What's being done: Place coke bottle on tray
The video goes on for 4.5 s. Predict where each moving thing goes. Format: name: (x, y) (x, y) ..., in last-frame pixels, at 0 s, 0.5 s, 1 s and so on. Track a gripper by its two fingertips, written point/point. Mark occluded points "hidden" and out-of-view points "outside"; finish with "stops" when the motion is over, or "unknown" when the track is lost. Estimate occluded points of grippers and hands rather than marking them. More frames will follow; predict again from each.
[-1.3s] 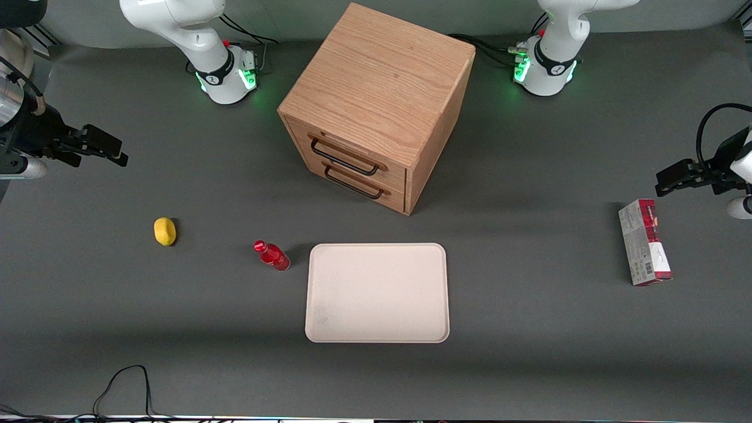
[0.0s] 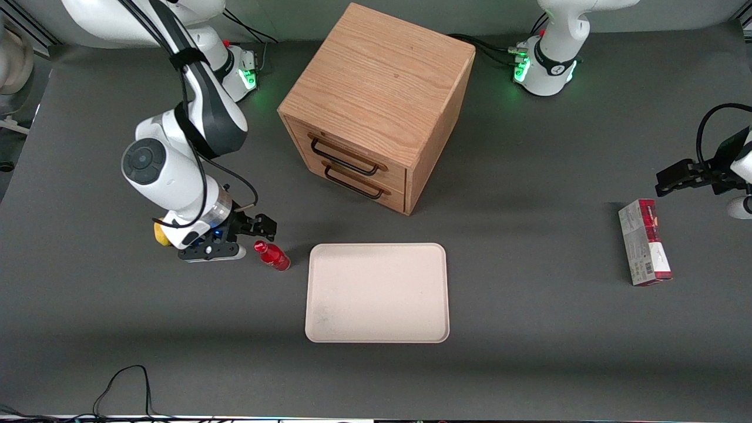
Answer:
red coke bottle: (271, 255) (271, 255) (271, 255) (265, 262) (290, 277) (314, 293) (326, 309) stops
left gripper: (273, 239)/(276, 226) (274, 256)/(283, 239) (269, 256)/(275, 246) (262, 262)/(268, 251) (288, 277)/(293, 267) (313, 293)/(319, 282) (324, 311)/(328, 301) (325, 317)/(331, 302) (264, 279)/(268, 264) (188, 233)/(191, 218)

